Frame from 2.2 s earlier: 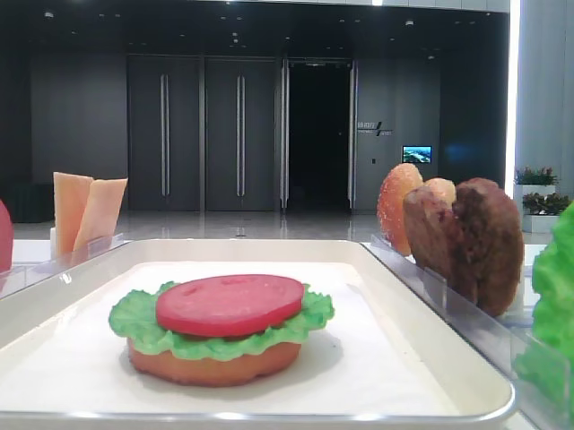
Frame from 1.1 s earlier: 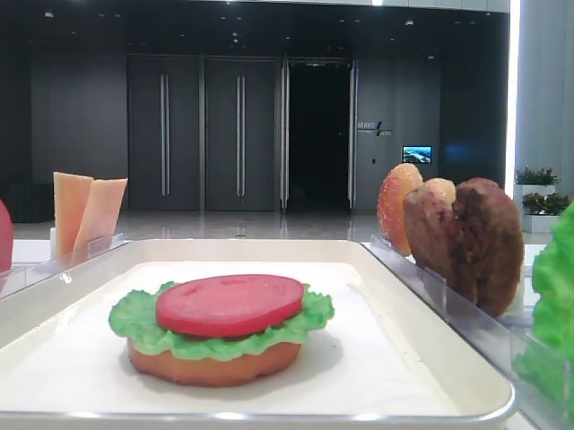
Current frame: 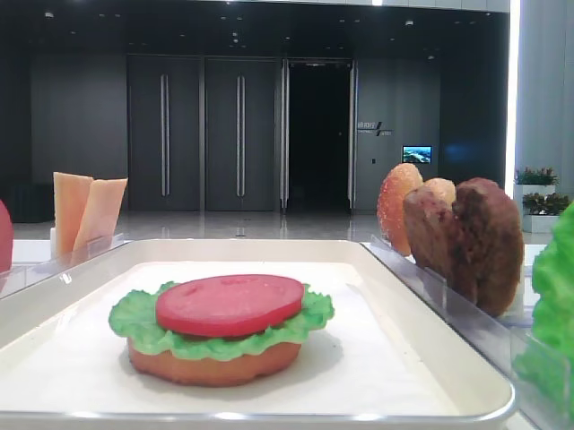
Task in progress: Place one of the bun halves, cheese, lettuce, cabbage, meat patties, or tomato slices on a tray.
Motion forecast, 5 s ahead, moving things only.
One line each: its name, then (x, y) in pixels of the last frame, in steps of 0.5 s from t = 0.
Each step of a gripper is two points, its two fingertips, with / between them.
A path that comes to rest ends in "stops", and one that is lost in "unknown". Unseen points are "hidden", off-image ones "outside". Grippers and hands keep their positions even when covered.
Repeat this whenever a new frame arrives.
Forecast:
robot's right gripper: outside outside outside outside outside outside outside (535, 19)/outside (457, 50)/(545, 62) (401, 88)/(494, 97) (371, 127)/(464, 136)

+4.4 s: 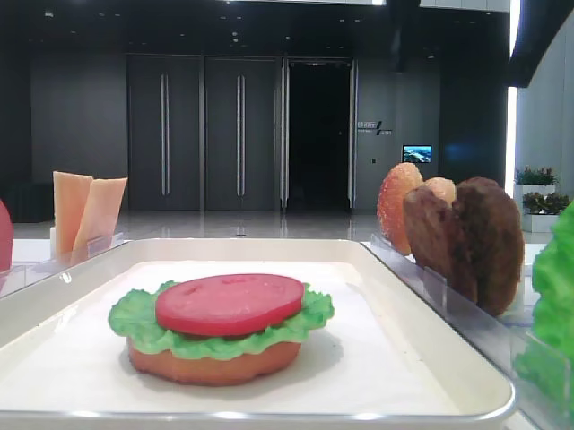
brown meat patty: (440, 245) (440, 245) (440, 245) (440, 245) (440, 245) (441, 245) (445, 245) (449, 245) (453, 245) (443, 219) (428, 148)
robot's right gripper: (411, 79)/(503, 90) (385, 119)/(479, 126) (351, 159)/(440, 169) (351, 185)/(438, 193) (350, 184)/(434, 191) (354, 211)/(439, 216) (364, 231)/(449, 231) (406, 233)/(455, 229) (434, 232)/(455, 229) (423, 208)/(443, 206) (412, 122)/(433, 122)

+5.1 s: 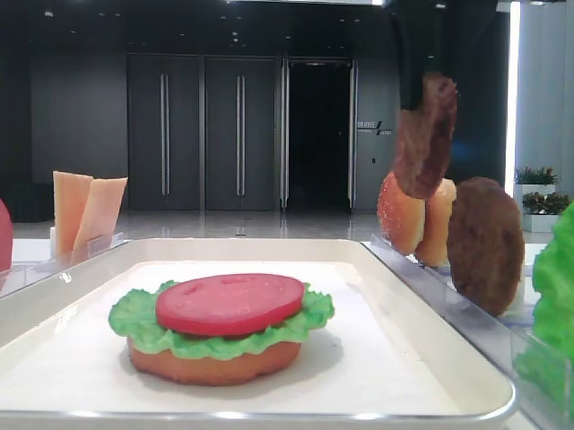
brown meat patty: (425, 135) (329, 137) (232, 139) (177, 161) (178, 212) (188, 223) (198, 227) (198, 235) (208, 244) (222, 256) (236, 292)
robot's right gripper: (406, 114)/(427, 115) (347, 91)/(371, 96) (227, 95)/(251, 110) (186, 120)/(209, 138) (183, 177)/(206, 194) (204, 187)/(225, 203) (203, 195)/(225, 210) (204, 206)/(226, 222) (199, 204)/(230, 225) (185, 197)/(262, 248) (240, 223)/(324, 260)

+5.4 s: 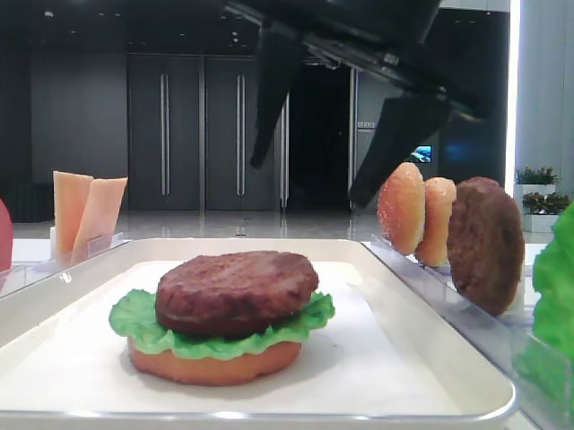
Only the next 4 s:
robot's right gripper: (256, 180)/(336, 212) (336, 98)/(411, 114) (499, 63)/(572, 73) outside outside outside stops

